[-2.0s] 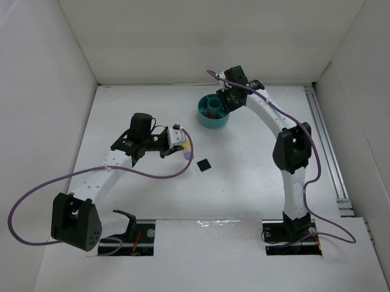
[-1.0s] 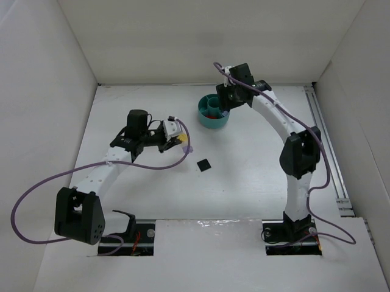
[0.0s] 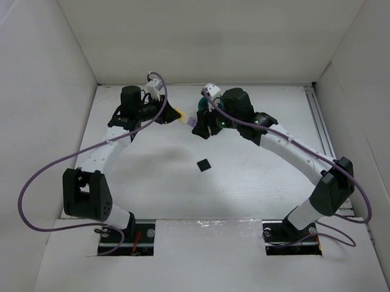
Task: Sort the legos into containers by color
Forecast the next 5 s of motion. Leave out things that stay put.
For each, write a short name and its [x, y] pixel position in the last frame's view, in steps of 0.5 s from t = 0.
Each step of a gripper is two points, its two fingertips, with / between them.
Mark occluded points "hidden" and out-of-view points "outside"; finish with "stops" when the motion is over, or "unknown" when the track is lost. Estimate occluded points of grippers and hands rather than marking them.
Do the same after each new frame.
purple lego brick: [192, 122] [192, 132] [192, 136] [194, 138] [196, 141] [197, 132] [194, 134] [189, 131] [184, 128] [182, 130] [180, 133]
yellow lego brick: [181, 116] [182, 126] [182, 129] [183, 133] [185, 138] [182, 134] [179, 137] [174, 134] [171, 134] [177, 168] [186, 177]
long yellow lego plate with white brick: [180, 114] [181, 125] [181, 128] [183, 131] [185, 136] [186, 128] [182, 131] [177, 128] [172, 125] [171, 127] [169, 129]
robot's left gripper: [178, 114]/[180, 115] [180, 124]/[181, 124] [180, 125]/[182, 125] [180, 125]/[182, 125] [173, 129]/[182, 137] [169, 137]/[172, 148] [172, 138]/[172, 150] [172, 126]/[172, 139] [170, 126]/[171, 136] [173, 129]/[173, 141] [174, 128]/[174, 137]
robot's right gripper: [192, 130]/[201, 123] [192, 133]/[202, 121] [188, 140]/[198, 128] [191, 140]/[196, 134] [196, 145]/[200, 140] [196, 138]/[199, 135] [193, 139]/[195, 139] [187, 137]/[189, 137] [182, 133]/[184, 133] [181, 135]/[182, 134] [178, 140]/[180, 139]

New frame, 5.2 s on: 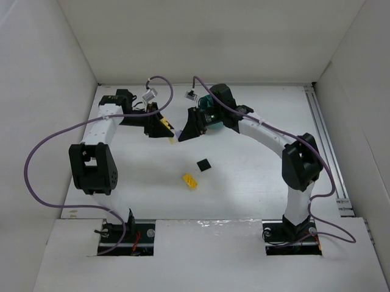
purple lego brick: [180, 134] [186, 125] [204, 118] [222, 115] [225, 112] [225, 113] [224, 114] [224, 113] [225, 111] hidden hidden
long yellow lego plate with white brick: [169, 130] [171, 130] [174, 125] [176, 121] [173, 122] [173, 121] [173, 121] [173, 121] [172, 119] stops
robot's left gripper: [175, 130]/[175, 134] [176, 129]/[176, 132] [177, 131]/[176, 135] [177, 114]/[180, 117] [175, 119]/[179, 122] [175, 117]/[179, 120] [175, 117]/[179, 120] [175, 117]/[179, 120] [173, 114]/[178, 117] stops
robot's right gripper: [178, 140]/[179, 139] [181, 133]/[183, 131] [203, 112]/[207, 111] [220, 119]/[226, 118] [229, 105]/[234, 103] [224, 109]/[229, 107] [222, 110]/[227, 108] [219, 109]/[228, 105] [185, 97]/[203, 91] [192, 99]/[210, 95] [179, 96]/[197, 95]

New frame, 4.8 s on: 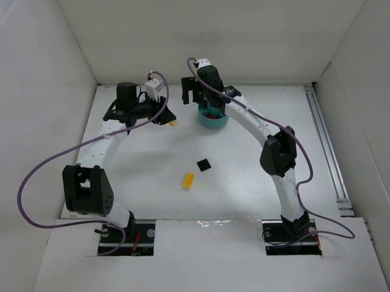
long yellow lego plate with white brick: [169, 119] [169, 120] [169, 120] [169, 120] [169, 120] [170, 120] [171, 120] [171, 120] [171, 120] [171, 120] [168, 128]
robot's right gripper: [183, 97]/[202, 94] [180, 104]/[198, 103] [182, 107]/[200, 106] [183, 111]/[201, 111] [189, 120]/[207, 118] [193, 120]/[211, 117] [200, 121]/[218, 118] [204, 118]/[222, 115] [207, 118]/[226, 116] [209, 117]/[227, 115] [204, 108]/[218, 106]

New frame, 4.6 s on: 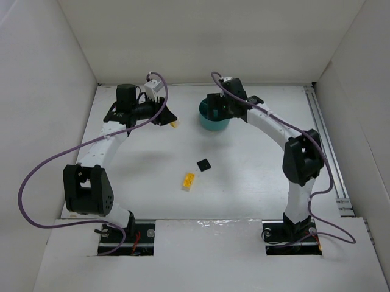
yellow lego brick: [188, 181] [188, 181] [188, 181] [188, 181] [188, 181] [188, 181] [188, 181] [189, 181] [194, 151] [198, 119] [195, 111]
long yellow lego plate with white brick: [171, 120] [167, 131] [162, 142] [160, 153] stops
robot's left gripper: [172, 115]/[176, 117] [167, 115]/[172, 116] [156, 136]/[161, 137] [154, 145]/[166, 149] [135, 138]/[152, 140] [130, 136]/[148, 138] [126, 136]/[145, 138] [125, 136]/[144, 137] [133, 132]/[152, 135] [160, 106]/[172, 110] [175, 102]/[186, 105]
robot's right gripper: [209, 115]/[227, 114] [202, 121]/[216, 118] [192, 165]/[200, 153] [198, 183]/[192, 164] [197, 180]/[183, 166] [202, 181]/[186, 170] [197, 181]/[187, 174] [194, 180]/[188, 176] [195, 160]/[193, 153] [199, 124]/[203, 119] [197, 115]/[202, 110]

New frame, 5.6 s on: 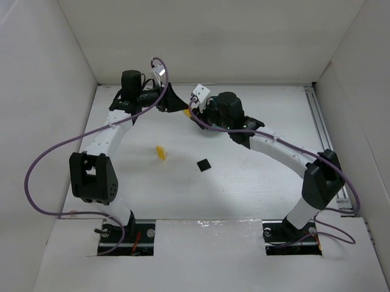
yellow lego brick: [188, 112] [188, 108] [207, 89] [213, 97] [213, 105] [214, 107] stops
long yellow lego plate with white brick: [161, 153] [161, 153] [161, 153] [161, 153] [161, 153] [161, 153] [161, 153] [161, 153] [161, 153] [161, 153] [181, 144]
robot's left gripper: [183, 104]/[188, 106] [187, 108]/[189, 109] [203, 87]/[206, 88] [212, 98]/[215, 100] [209, 97]/[213, 100] [206, 95]/[217, 100] [124, 68]/[149, 68] [102, 104]/[126, 100] [103, 105]/[127, 101] [105, 105]/[129, 101] [113, 111]/[134, 112]
robot's right gripper: [191, 116]/[195, 111] [190, 115]/[195, 110] [223, 112]/[237, 109] [245, 107]/[258, 111] [243, 104]/[256, 109] [239, 107]/[250, 110] [184, 145]/[191, 139] [156, 158]/[164, 151] [159, 151]/[169, 143] [158, 155]/[163, 149] [174, 155]/[175, 152]

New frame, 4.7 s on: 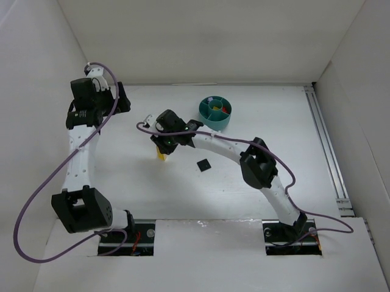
long yellow lego plate with white brick: [161, 153] [193, 139] [196, 145] [192, 152] [191, 154] stops
robot's left gripper: [106, 106]/[129, 102] [133, 125]/[146, 133] [163, 131]/[164, 147] [181, 136]/[179, 149] [186, 142]/[183, 154] [189, 146]/[185, 157] [190, 150]/[186, 160] [189, 151]/[186, 158] [189, 147]/[185, 158] [190, 147]/[186, 158] [189, 150]/[187, 156]
robot's right gripper: [161, 152]/[163, 150] [198, 145]/[198, 142] [200, 143]/[199, 141] [196, 152]/[194, 150] stops

